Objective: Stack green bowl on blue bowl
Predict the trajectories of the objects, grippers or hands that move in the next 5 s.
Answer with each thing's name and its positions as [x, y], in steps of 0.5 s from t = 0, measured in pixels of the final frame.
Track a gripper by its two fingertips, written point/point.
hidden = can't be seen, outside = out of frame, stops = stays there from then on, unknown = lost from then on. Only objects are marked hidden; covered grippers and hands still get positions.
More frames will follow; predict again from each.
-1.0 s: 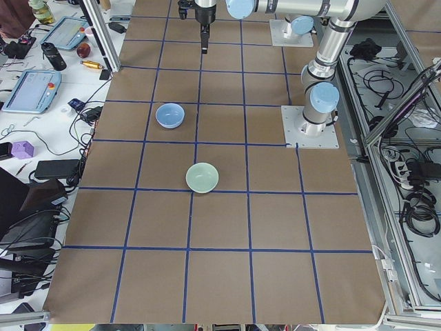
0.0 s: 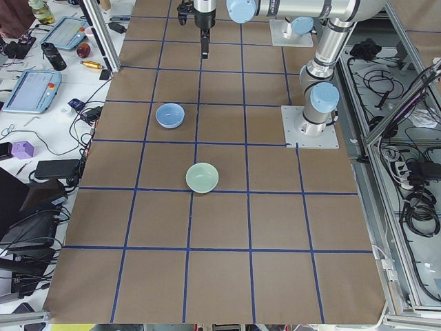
green bowl: [202, 178] [202, 178] [202, 178] [202, 178] [202, 178] [202, 176] [201, 174] [201, 172] [188, 146] [176, 120] [168, 107]
black robot gripper: [205, 59]/[205, 52] [204, 91]/[204, 84] [202, 123]/[204, 115] [201, 154]/[203, 145] [199, 184]/[202, 174] [197, 194]/[200, 185] [195, 192]/[197, 186] [193, 190]/[195, 186] [179, 163]/[181, 159] [167, 136]/[168, 132] [160, 121]/[162, 118]

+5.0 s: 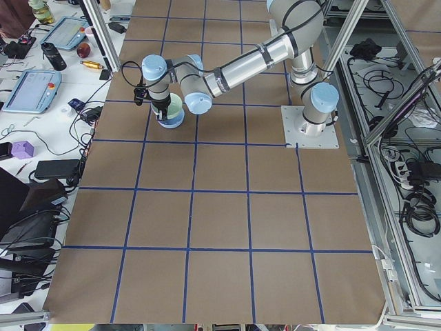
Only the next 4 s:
black robot gripper: [160, 120]/[161, 117] [161, 124]/[162, 120] [162, 124]/[164, 119] [163, 125]/[165, 117] [177, 96]/[179, 88] [191, 67]/[192, 60] [198, 53]/[199, 47] [200, 52]/[200, 46] [202, 51]/[202, 45]

